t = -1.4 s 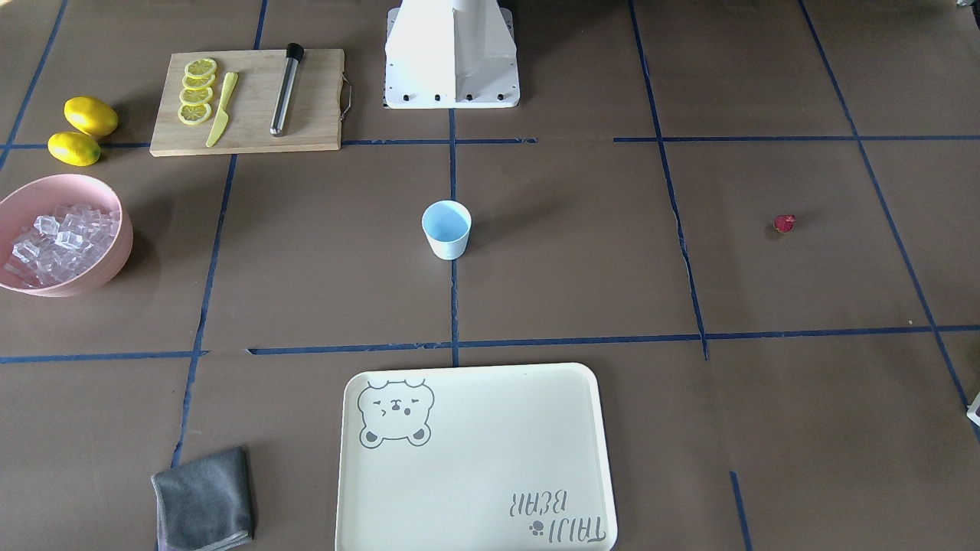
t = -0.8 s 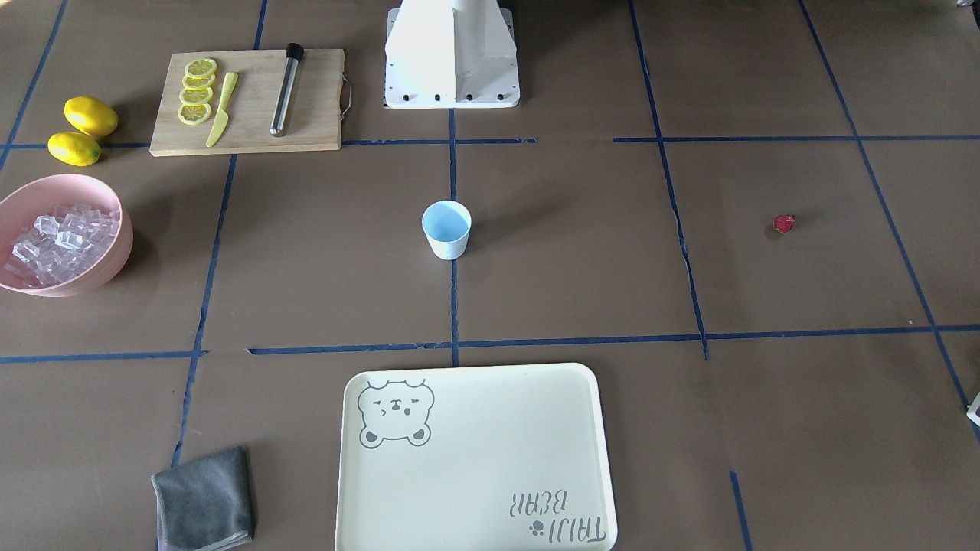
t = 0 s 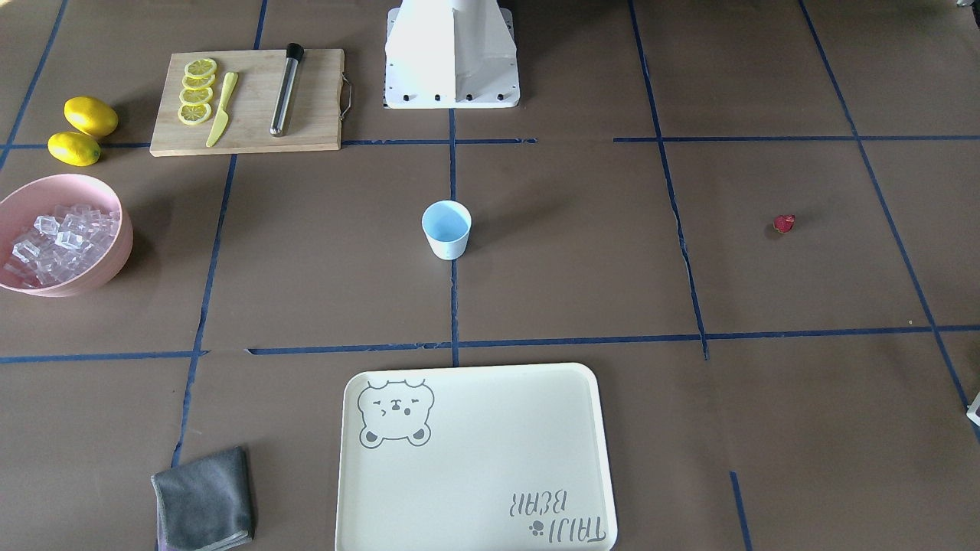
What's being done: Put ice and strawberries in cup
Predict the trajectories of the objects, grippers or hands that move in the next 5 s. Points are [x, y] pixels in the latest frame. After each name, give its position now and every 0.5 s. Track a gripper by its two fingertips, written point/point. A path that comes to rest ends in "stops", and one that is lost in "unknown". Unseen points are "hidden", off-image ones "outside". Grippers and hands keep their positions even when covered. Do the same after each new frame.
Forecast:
clear ice cube: [26, 249] [26, 249] [26, 249] [26, 249] [26, 249] [26, 249] [26, 249] [26, 249] [25, 250] [23, 242] [20, 217]
robot's right gripper: outside outside outside [23, 222]/outside [30, 236]/outside [32, 245]/outside [31, 244]/outside [42, 243]/[4, 259] [44, 243]/[7, 259] [35, 249]/[19, 256] [24, 233]/[9, 240]

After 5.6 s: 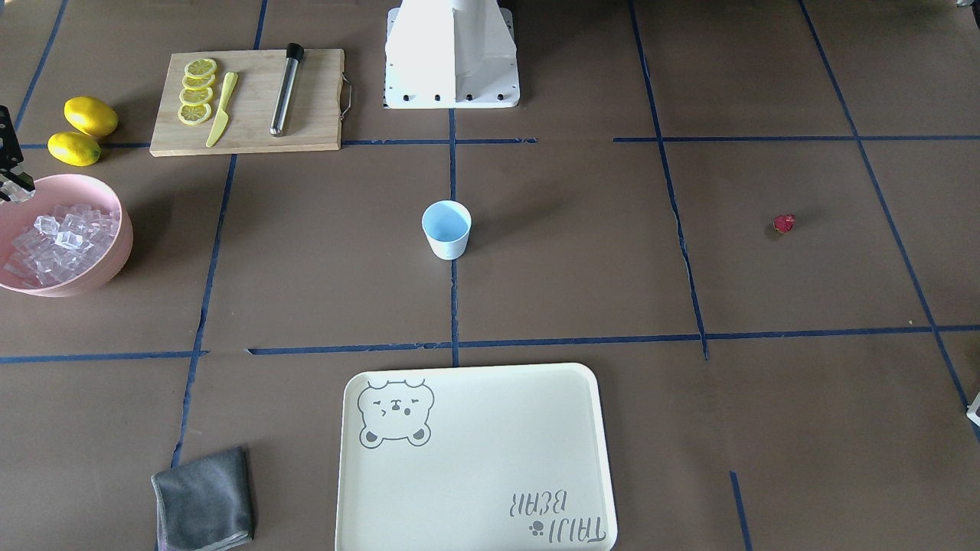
clear ice cube: [17, 190] [193, 189] [336, 192] [410, 202] [452, 212] [446, 222] hidden hidden hidden hidden hidden
robot's right gripper: [30, 186]/[13, 194] [196, 183]/[181, 191] [374, 193]/[359, 198] [465, 203]/[452, 207] [457, 209]/[444, 213] [454, 212]/[437, 216] [463, 197]/[406, 211] [350, 179]/[285, 196] [212, 200]/[140, 222] [96, 206]/[22, 233] [68, 226]/[1, 252]

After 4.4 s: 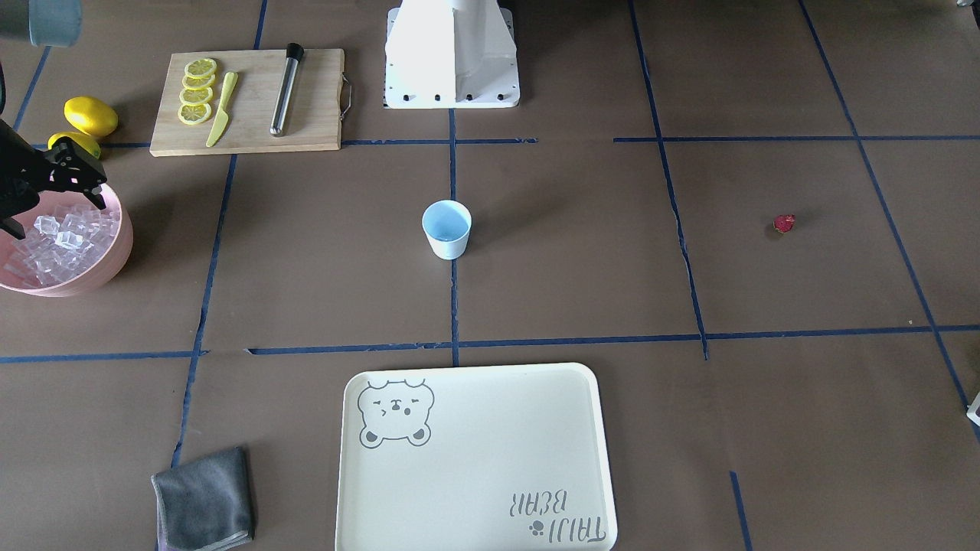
clear ice cube: [47, 225] [47, 225] [47, 225] [47, 225] [47, 225] [47, 225] [47, 225] [47, 225] [49, 221] [54, 203] [60, 185]
robot's right gripper: [101, 206]/[27, 233] [70, 223]/[2, 250] [62, 226]/outside [72, 213]/[10, 237] [74, 210]/[13, 233] [71, 214]/[16, 235] [70, 217]/[23, 235] [65, 221]/[31, 234] [58, 224]/[39, 231] [50, 209]/[30, 217] [37, 172]/[14, 179]

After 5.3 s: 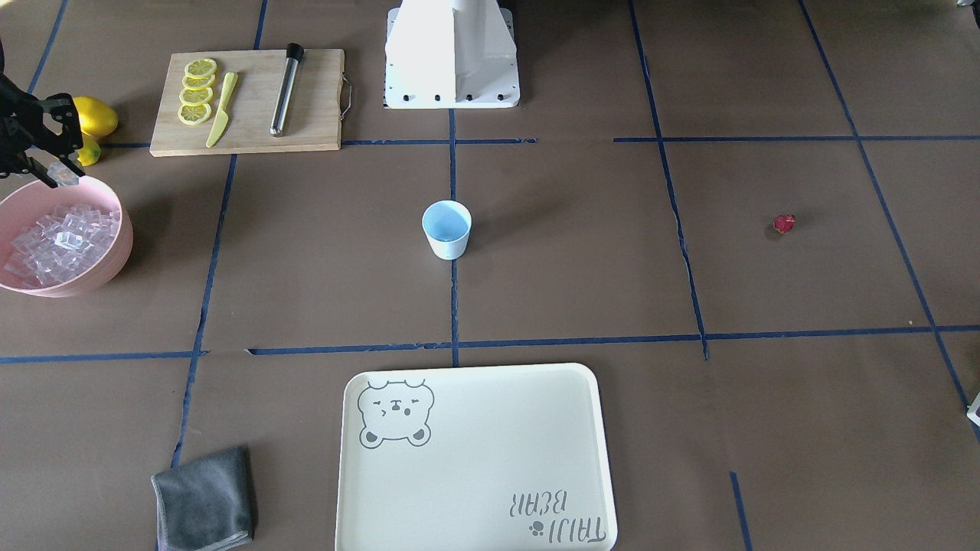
clear ice cube: [63, 175] [223, 194] [382, 213] [430, 221] [444, 225] hidden hidden hidden hidden hidden hidden
robot's right gripper: [77, 171]/[54, 181] [278, 172]/[257, 181] [414, 209]/[395, 215] [462, 223]/[445, 229] [456, 220]/[439, 225] [466, 212]/[427, 222] [457, 188]/[397, 200] [319, 182]/[253, 199] [149, 203]/[75, 226] [83, 200]/[12, 226] [67, 211]/outside

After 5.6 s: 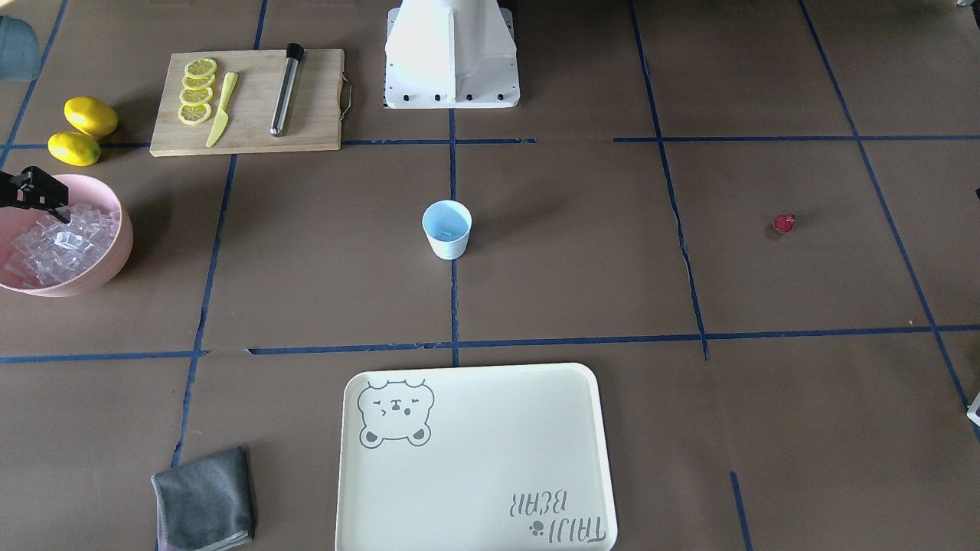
clear ice cube: [69, 240] [69, 240] [69, 240] [69, 240] [69, 240] [69, 240] [69, 241] [68, 243] [66, 229] [64, 211] [93, 194]
robot's right gripper: [66, 220]/[1, 232] [93, 226]/[29, 241] [98, 232]/[39, 247] [94, 232]/[41, 245] [92, 235]/[46, 246] [89, 235]/[49, 245] [89, 238]/[49, 248] [88, 240]/[52, 248] [79, 241]/[62, 245] [79, 229]/[63, 233] [84, 192]/[66, 197]

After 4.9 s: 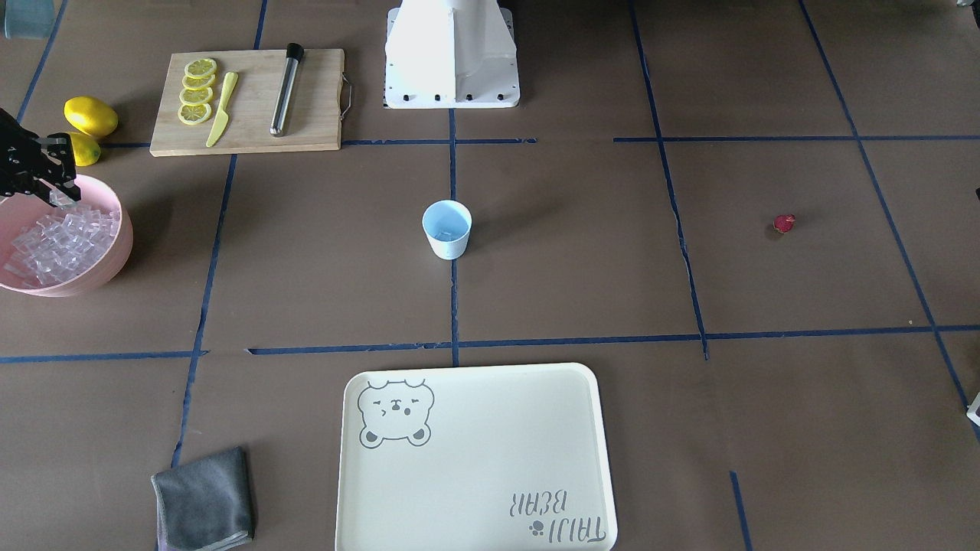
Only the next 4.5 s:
clear ice cube: [63, 197] [174, 185] [286, 173] [360, 174] [398, 189] [435, 204] hidden hidden hidden hidden
robot's left gripper: outside outside/[938, 206] [937, 206]/[881, 208] [912, 204]/[857, 208] [901, 206]/[846, 210] [897, 206]/[843, 211] [897, 207]/[843, 211] [893, 207]/[839, 210] [877, 208]/[823, 212] [835, 209]/[786, 214]
robot's right gripper: [77, 198]/[60, 203] [149, 186]/[132, 192] [288, 169]/[272, 174] [392, 169]/[376, 173] [435, 191]/[419, 194] [452, 209]/[437, 212] [457, 212]/[442, 215] [476, 201]/[424, 211] [452, 191]/[392, 201] [381, 197]/[317, 209]

